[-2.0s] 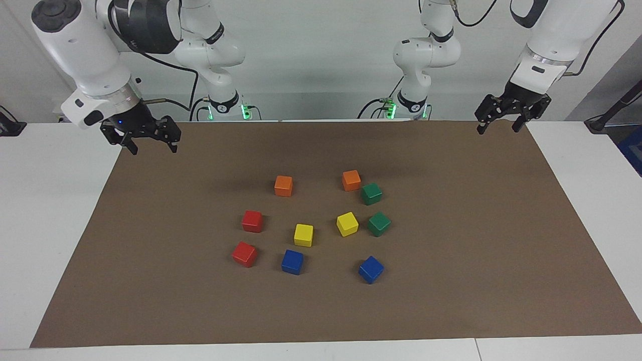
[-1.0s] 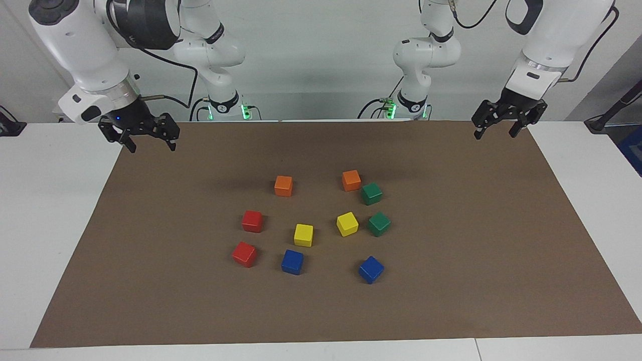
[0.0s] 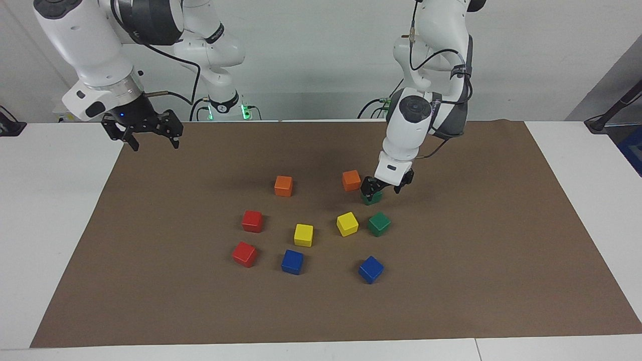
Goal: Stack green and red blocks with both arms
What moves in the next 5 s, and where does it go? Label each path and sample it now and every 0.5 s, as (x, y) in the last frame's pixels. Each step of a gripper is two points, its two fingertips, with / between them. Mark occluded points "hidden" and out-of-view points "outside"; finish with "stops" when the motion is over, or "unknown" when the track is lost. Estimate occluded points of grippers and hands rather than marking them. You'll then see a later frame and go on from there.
green block: (372, 194) (372, 194) (376, 194) (392, 195) (461, 207) (474, 213) stops
red block: (252, 222) (252, 222) (252, 222) (252, 222) (252, 222) (252, 222) (252, 222) (249, 221) (216, 218) (164, 211) (164, 222)
robot's left gripper: (370, 201)/(394, 193) (360, 199)/(384, 192) (361, 202)/(381, 195) (407, 200)/(421, 197) (470, 208)/(486, 209) (467, 219)/(482, 220) (464, 219)/(486, 220) (406, 219)/(434, 211) (379, 236)/(401, 220) (373, 237)/(395, 224) (375, 234)/(390, 224)
robot's right gripper: (139, 145)/(177, 143) (161, 146)/(198, 143) (203, 169)/(235, 171) (227, 205)/(256, 210) (231, 217)/(258, 222) (238, 221)/(265, 226) (242, 224)/(266, 228) (246, 226)/(261, 229) (204, 219)/(221, 219) (158, 217)/(175, 216) (157, 227)/(174, 227)

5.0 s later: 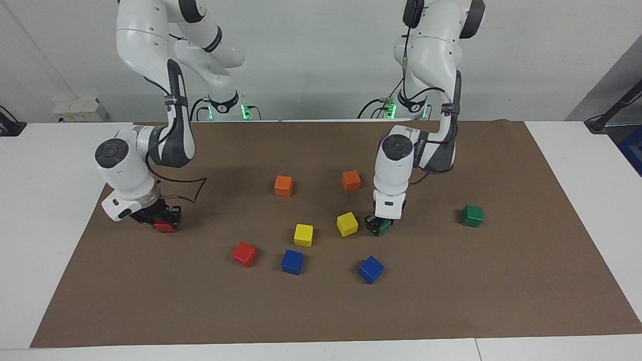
green block: (380, 224) (395, 217) (485, 194) (483, 201) (479, 208) stops
red block: (244, 254) (244, 254) (244, 254) (244, 254) (244, 255) (243, 255) (241, 254) (199, 241) (162, 219) (152, 216) (152, 216)
robot's left gripper: (375, 234)/(390, 224) (414, 218)/(429, 211) (478, 199)/(495, 199) (473, 208)/(490, 211) (471, 212)/(488, 215) (470, 212)/(487, 215) (465, 208)/(494, 214) (479, 185)/(511, 188) (479, 163)/(512, 164) stops
robot's right gripper: (157, 227)/(174, 227) (145, 225)/(170, 226) (143, 221)/(175, 221) (201, 234)/(232, 241) (224, 254)/(251, 265) (228, 257)/(255, 268) (235, 259)/(250, 265) (197, 251)/(215, 252) (154, 227)/(172, 225) (144, 225)/(163, 222) (144, 226)/(166, 223)

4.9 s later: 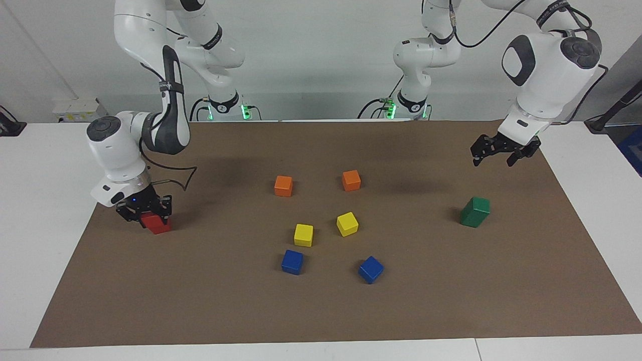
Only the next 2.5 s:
robot's left gripper: (478, 162)/(510, 162) (477, 159)/(508, 159) (487, 145)/(520, 145) stops
robot's right gripper: (146, 226)/(164, 223) (139, 225)/(170, 220) (134, 205)/(168, 199) (132, 161)/(169, 155) (136, 143)/(173, 139) (140, 141)/(177, 136)

